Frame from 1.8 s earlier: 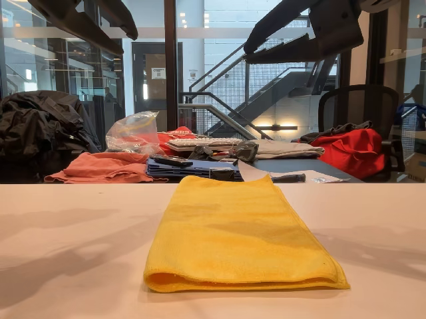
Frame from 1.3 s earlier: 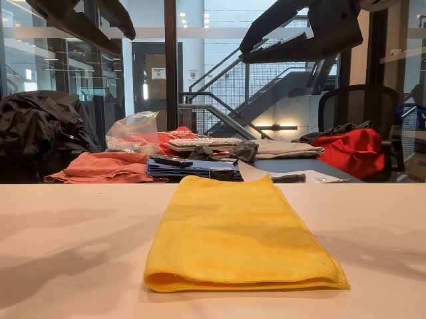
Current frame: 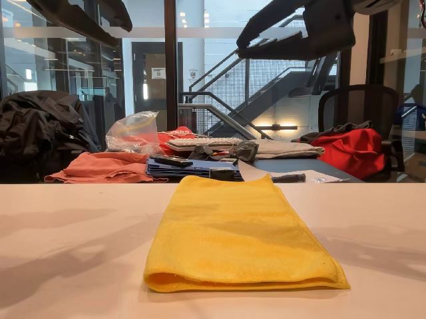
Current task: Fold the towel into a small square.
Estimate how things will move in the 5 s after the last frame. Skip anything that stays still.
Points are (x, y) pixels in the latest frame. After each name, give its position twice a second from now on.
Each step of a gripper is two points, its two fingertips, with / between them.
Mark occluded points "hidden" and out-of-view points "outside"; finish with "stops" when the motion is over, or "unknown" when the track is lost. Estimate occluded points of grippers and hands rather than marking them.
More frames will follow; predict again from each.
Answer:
left gripper: (117, 47)/(130, 31) (115, 49)/(128, 35) (89, 36)/(101, 21) (78, 56)/(89, 44) (78, 68)/(92, 55) (73, 59)/(91, 43) (71, 56)/(88, 40) (68, 53)/(86, 37) (83, 130)/(108, 120) (116, 235)/(150, 233) (132, 269)/(171, 266)
right gripper: (239, 47)/(237, 53) (246, 50)/(244, 55) (267, 75)/(266, 81) (305, 146)/(319, 152) (319, 217)/(348, 223) (313, 254)/(346, 257) (305, 255)/(335, 258) (296, 257)/(324, 259) (311, 239)/(336, 242) (332, 201)/(355, 207) (339, 180)/(359, 187)

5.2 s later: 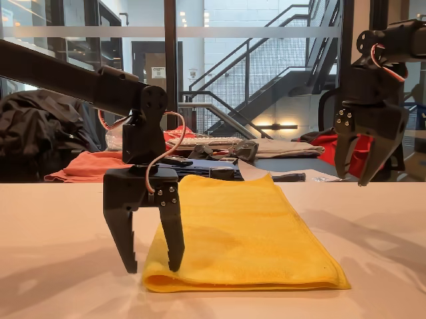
yellow towel: (237, 237) (237, 239) (240, 243) (226, 238) (208, 235) (209, 225) (212, 220) stops
left gripper: (132, 272)/(174, 270) (147, 292)/(168, 289) (166, 236)/(180, 229) (166, 174)/(180, 166) (158, 181)/(167, 175) (170, 173)/(176, 169) (166, 181)/(174, 179) (171, 175)/(205, 157) (145, 123)/(171, 102) (110, 60)/(122, 38) (86, 17)/(88, 0)
right gripper: (341, 178)/(361, 185) (339, 130)/(359, 137) (346, 126)/(364, 133) (342, 122)/(359, 129) (334, 116)/(349, 124) (354, 113)/(369, 121) (353, 114)/(367, 122) (362, 128)/(377, 135) (334, 130)/(351, 139) (298, 129)/(315, 141) (274, 144)/(293, 153)

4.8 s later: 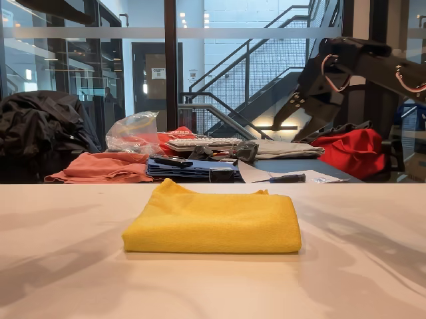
left gripper: (90, 22)/(92, 0) (81, 11)/(83, 0) (81, 10)/(83, 0) (73, 11)/(78, 0) (63, 12)/(72, 0) (61, 12)/(70, 0) (62, 13)/(71, 0) (62, 13)/(71, 0) (62, 13)/(71, 0) (63, 14)/(73, 0) (64, 16)/(75, 0)
right gripper: (276, 129)/(294, 142) (272, 167)/(293, 169) (274, 172)/(287, 174) (269, 169)/(278, 171) (269, 176)/(278, 178) (271, 185)/(280, 186) (271, 188)/(280, 189) (272, 189)/(281, 190) (274, 190)/(282, 191) (275, 193)/(284, 193) (277, 196)/(286, 196)

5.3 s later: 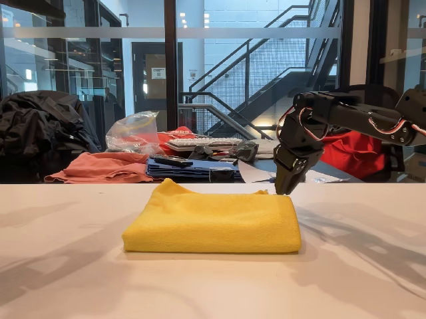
left gripper: (65, 17)/(76, 0) (70, 26)/(86, 0) (75, 33)/(93, 0) (77, 35)/(96, 3) (79, 39)/(100, 9) stops
right gripper: (279, 195)/(287, 195) (273, 195)/(281, 195) (268, 196)/(277, 196) (263, 196)/(272, 196) (260, 196)/(268, 195) (263, 188)/(270, 187) (264, 179)/(270, 179) (265, 188)/(274, 186) (261, 194)/(274, 191) (270, 197)/(278, 195) (269, 192)/(274, 192)

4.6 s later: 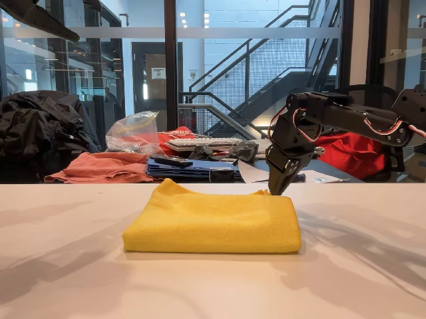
left gripper: (79, 39)/(100, 10) (79, 39)/(100, 10) (76, 43)/(99, 15) (75, 45)/(99, 16) (75, 45)/(99, 17) (74, 44)/(98, 15) (72, 38)/(91, 3) (70, 34)/(88, 0) (63, 38)/(86, 8) stops
right gripper: (273, 196)/(279, 195) (267, 190)/(272, 190) (269, 182)/(273, 182) (272, 184)/(275, 185) (273, 188)/(276, 189) (275, 202)/(291, 206) (281, 212)/(295, 216) (285, 193)/(291, 196) (274, 206)/(280, 207) (277, 196)/(282, 198) (279, 184)/(300, 194)

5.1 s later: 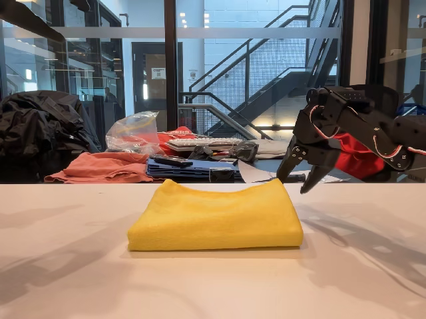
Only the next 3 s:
left gripper: (64, 41)/(89, 11) (64, 41)/(89, 11) (63, 41)/(88, 12) (55, 33)/(78, 1) (69, 40)/(92, 11) (83, 48)/(105, 21) (98, 56)/(119, 31)
right gripper: (279, 183)/(302, 193) (317, 190)/(332, 195) (290, 161)/(295, 163) (267, 224)/(274, 224) (265, 178)/(271, 180) (264, 133)/(268, 136) (262, 87)/(265, 92)

